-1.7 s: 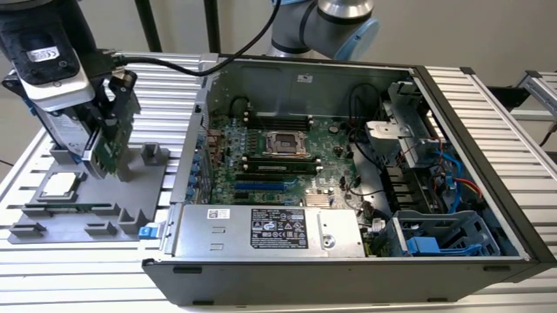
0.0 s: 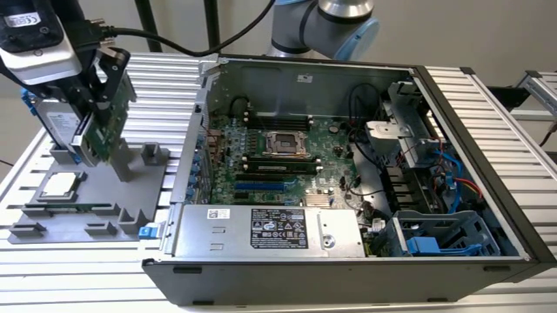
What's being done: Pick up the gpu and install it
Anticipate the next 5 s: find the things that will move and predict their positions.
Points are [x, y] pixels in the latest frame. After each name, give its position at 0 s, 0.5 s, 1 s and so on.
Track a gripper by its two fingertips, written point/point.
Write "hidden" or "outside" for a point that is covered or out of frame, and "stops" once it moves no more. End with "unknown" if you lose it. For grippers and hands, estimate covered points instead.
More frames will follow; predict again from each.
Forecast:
green graphics card: [103, 122] [101, 117] [99, 114] [98, 112] [98, 112] [102, 112] [105, 112] [109, 112] [113, 111] [116, 111] [118, 110]
gripper: [100, 119]/[100, 119] [98, 114]/[98, 114] [95, 109]/[95, 109] [95, 108]/[95, 108] [95, 108]/[95, 108] [100, 108]/[100, 108] [106, 108]/[106, 108] [110, 108]/[110, 108] stops

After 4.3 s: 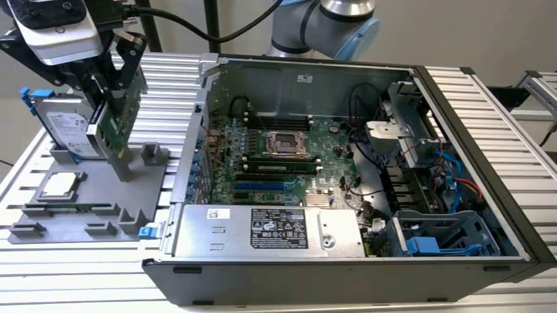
green graphics card: [116, 111] [117, 111] [119, 110] [120, 109] [122, 108] [124, 107] [127, 106] [133, 106] [140, 106] [149, 107] [157, 107]
gripper: [114, 108]/[114, 108] [114, 108]/[114, 108] [114, 108]/[114, 108] [119, 108]/[119, 108] [122, 107]/[122, 107] [121, 101]/[121, 101] [126, 101]/[126, 101] [131, 101]/[131, 101] [139, 102]/[139, 102] [148, 102]/[148, 102] [157, 102]/[157, 102]

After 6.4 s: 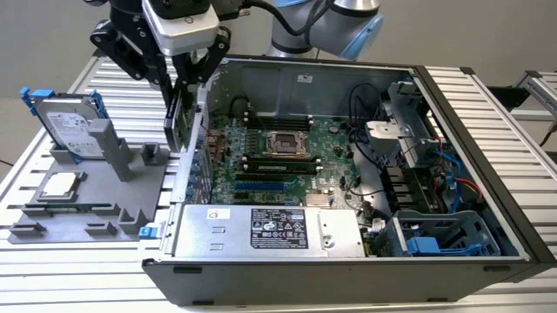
green graphics card: [180, 107] [189, 107] [199, 107] [208, 107] [218, 107] [227, 107] [237, 107] [248, 107] [259, 107] [270, 107] [280, 107]
gripper: [183, 102]/[183, 102] [193, 103]/[193, 103] [202, 103]/[202, 103] [212, 103]/[212, 103] [222, 103]/[222, 103] [231, 103]/[231, 103] [241, 103]/[241, 103] [251, 104]/[251, 104] [262, 104]/[262, 104] [272, 104]/[272, 104] [282, 104]/[282, 104]

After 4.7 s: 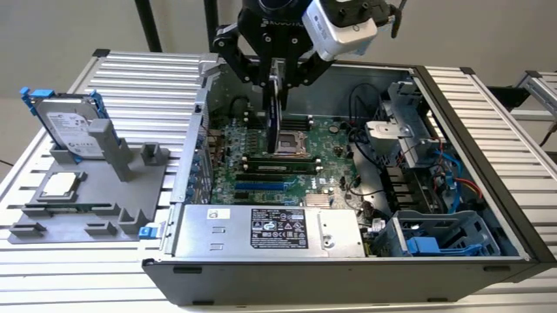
green graphics card: [274, 107] [285, 108] [294, 108] [303, 108] [311, 108] [313, 108] stops
gripper: [276, 104]/[276, 104] [286, 104]/[286, 104] [296, 105]/[296, 105] [305, 105]/[305, 105] [314, 105]/[314, 105] [320, 105]/[320, 105] stops

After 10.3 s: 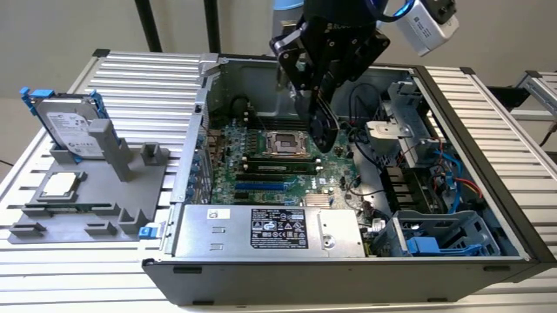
green graphics card: [311, 106] [310, 105] [309, 105] [308, 104] [306, 104] [304, 103] [303, 102] stops

